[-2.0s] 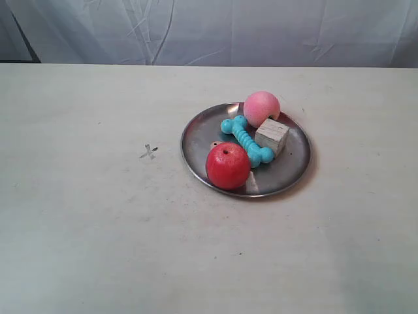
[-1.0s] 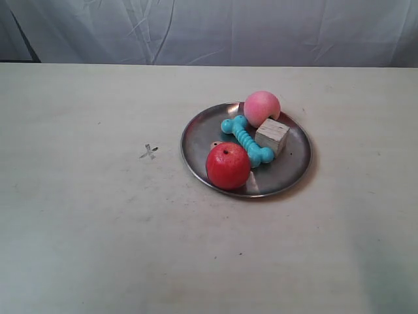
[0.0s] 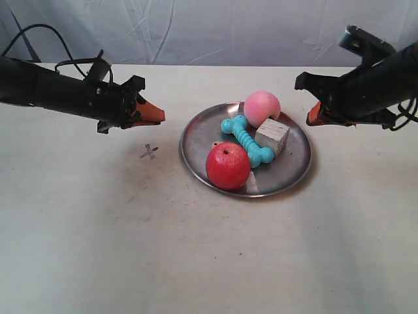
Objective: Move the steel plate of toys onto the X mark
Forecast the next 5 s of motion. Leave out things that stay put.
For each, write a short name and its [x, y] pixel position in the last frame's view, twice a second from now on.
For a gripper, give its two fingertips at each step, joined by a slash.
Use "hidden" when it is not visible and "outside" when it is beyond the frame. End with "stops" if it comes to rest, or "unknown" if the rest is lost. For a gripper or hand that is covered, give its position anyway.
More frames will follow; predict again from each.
round steel plate: [246, 149] [246, 149] [245, 149] [241, 148] [235, 149] [230, 150] [186, 139] [136, 153] [134, 154] [131, 167] [128, 174]
red toy apple: [228, 166] [228, 166] [227, 165] [221, 164] [215, 167] [208, 170] [163, 162] [110, 178] [109, 178] [112, 191] [113, 199]
pink toy peach: [262, 109] [262, 109] [261, 109] [258, 109] [256, 108] [253, 107] [212, 96] [162, 109] [160, 110] [150, 120] [142, 126]
turquoise toy bone: [247, 141] [247, 141] [246, 141] [241, 140] [237, 140] [232, 141] [189, 130] [140, 145] [138, 146] [134, 158] [130, 164]
wooden cube: [272, 137] [272, 137] [271, 137] [267, 136] [262, 138] [258, 139] [214, 128] [165, 141] [163, 142] [160, 150] [156, 155]
small wooden die: [217, 148] [217, 148] [216, 148] [213, 147] [208, 147] [203, 147] [160, 139] [108, 157] [107, 158] [103, 174] [100, 183]
robot's left gripper: [165, 120]/[168, 117] [184, 148]/[193, 142] [184, 152]/[196, 147] [186, 147]/[196, 143] [191, 145]/[196, 143] [184, 151]/[188, 149] [140, 144]/[144, 141] [79, 160]/[86, 158] [77, 159]/[84, 158] [68, 161]/[80, 159] [46, 139]/[58, 138]
robot's right gripper: [312, 129]/[312, 129] [320, 142]/[340, 151] [305, 158]/[322, 169] [286, 162]/[297, 168] [291, 168]/[293, 168] [288, 171]/[290, 172] [248, 156]/[250, 157] [202, 167]/[204, 168] [201, 172]/[203, 173] [200, 172]/[201, 173] [195, 158]/[212, 160]

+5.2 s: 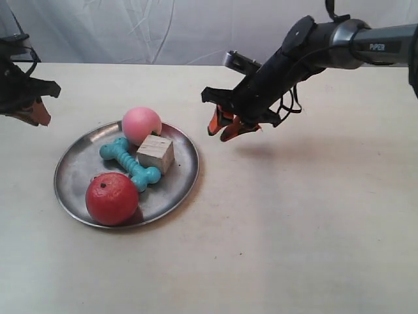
robot's left gripper: [40, 122]/[48, 122] [19, 10]/[19, 10] outside [24, 26]/[24, 26] [38, 35]/[38, 35] [45, 42]/[45, 42] [45, 42]/[45, 42] [45, 42]/[45, 42] [45, 42]/[45, 42] [32, 29]/[32, 29] outside
robot's right gripper: [213, 143]/[229, 146] [262, 68]/[262, 68] [327, 1]/[327, 1] [341, 86]/[341, 86] [322, 91]/[322, 91] [405, 135]/[405, 135] [414, 205]/[415, 205] outside stops

